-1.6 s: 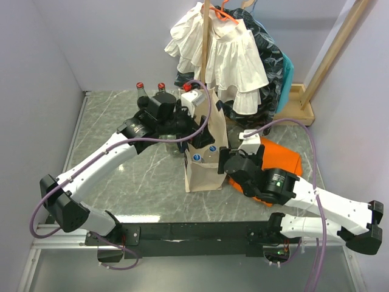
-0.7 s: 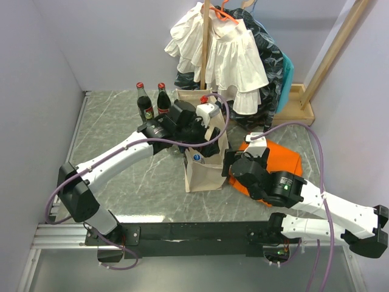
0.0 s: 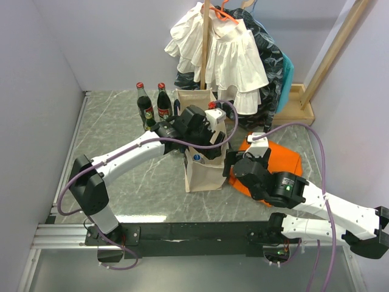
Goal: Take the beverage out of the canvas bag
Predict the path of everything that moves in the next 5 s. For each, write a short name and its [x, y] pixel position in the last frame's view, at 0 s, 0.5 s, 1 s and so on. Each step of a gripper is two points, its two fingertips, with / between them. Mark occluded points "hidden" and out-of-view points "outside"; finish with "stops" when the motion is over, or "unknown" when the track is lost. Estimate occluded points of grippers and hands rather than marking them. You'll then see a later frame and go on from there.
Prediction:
clear plastic bottle with blue cap: [210, 158] [210, 156] [210, 154] [209, 151] [208, 148] [208, 144] [207, 141] [207, 139] stops
robot's left gripper: [206, 143]/[220, 155] [212, 147]/[218, 152] [212, 145]/[217, 149] [210, 141]/[214, 145] [209, 138]/[214, 142] [209, 132]/[214, 136] [211, 128]/[216, 132] [210, 127]/[215, 131] [210, 122]/[219, 127] [205, 120]/[222, 129] [203, 121]/[217, 128]

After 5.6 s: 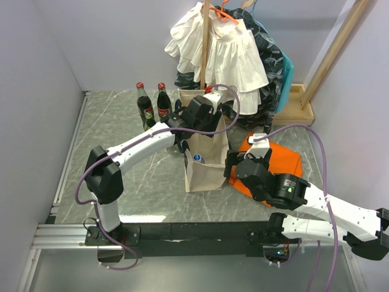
clear plastic bottle with blue cap: [205, 136] [205, 136] [205, 136] [205, 136] [204, 134] [202, 130] [199, 127] [196, 125] [190, 121] [183, 118] [176, 118]
robot's left gripper: [202, 123]/[214, 129] [204, 125]/[212, 129] [205, 126]/[212, 129] [205, 127]/[211, 130] [202, 126]/[209, 129] [201, 116]/[207, 120] [199, 108]/[206, 112] [192, 103]/[199, 107] [184, 100]/[191, 104] [175, 94]/[183, 98] [169, 92]/[177, 96]

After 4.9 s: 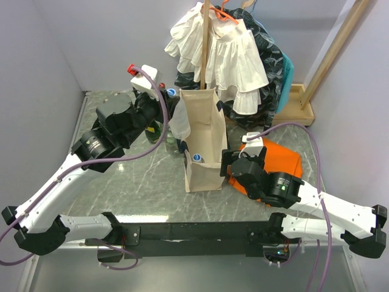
clear plastic bottle with blue cap: [178, 117] [169, 122] [159, 129] [153, 131] [150, 133] [150, 134] [152, 135] [155, 137] [156, 138] stops
robot's left gripper: [170, 92]/[179, 96] [160, 94]/[168, 97] [154, 106]/[162, 109] [149, 113]/[158, 115] [143, 115]/[151, 115] [144, 118]/[151, 119] [146, 122]/[153, 122] [147, 123]/[154, 123] [149, 122]/[156, 122] stops

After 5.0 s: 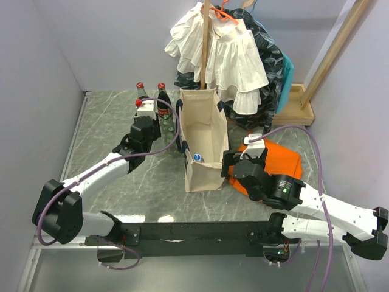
robot's left gripper: [150, 122]/[157, 122] [150, 122]/[157, 122] [146, 118]/[161, 117] [143, 113]/[164, 112] [152, 100]/[173, 103] [174, 99]/[194, 108] [190, 115]/[207, 127] [189, 130]/[205, 143] [194, 142]/[207, 156] [193, 151]/[205, 165] [195, 153]/[207, 165]
robot's right gripper: [224, 159]/[248, 157] [223, 159]/[247, 157] [223, 159]/[247, 156] [222, 158]/[246, 155] [218, 163]/[241, 157] [215, 169]/[236, 160] stops

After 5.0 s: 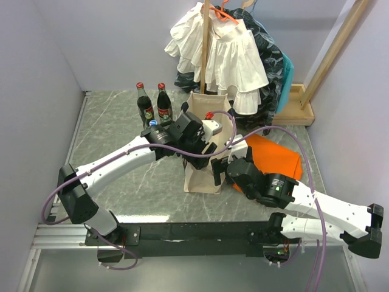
plastic bottle with blue label: hidden hidden hidden hidden hidden hidden [202, 147] [203, 139] [203, 136] [201, 134] [201, 133]
robot's left gripper: [196, 153]/[207, 165] [195, 153]/[206, 164] [194, 150]/[205, 160] [194, 152]/[203, 161] [197, 156]/[201, 160] [198, 151]/[203, 155] [202, 136]/[207, 140] [206, 129]/[211, 133] [202, 123]/[212, 130] [201, 119]/[214, 128] [194, 117]/[207, 125]
robot's right gripper: [213, 169]/[235, 161] [213, 169]/[235, 161] [214, 169]/[236, 161] [214, 169]/[236, 161] [214, 169]/[236, 161] [215, 168]/[237, 160] [216, 168]/[238, 160] [217, 168]/[239, 160] [219, 161]/[243, 154] [223, 159]/[246, 152] [224, 158]/[248, 152]

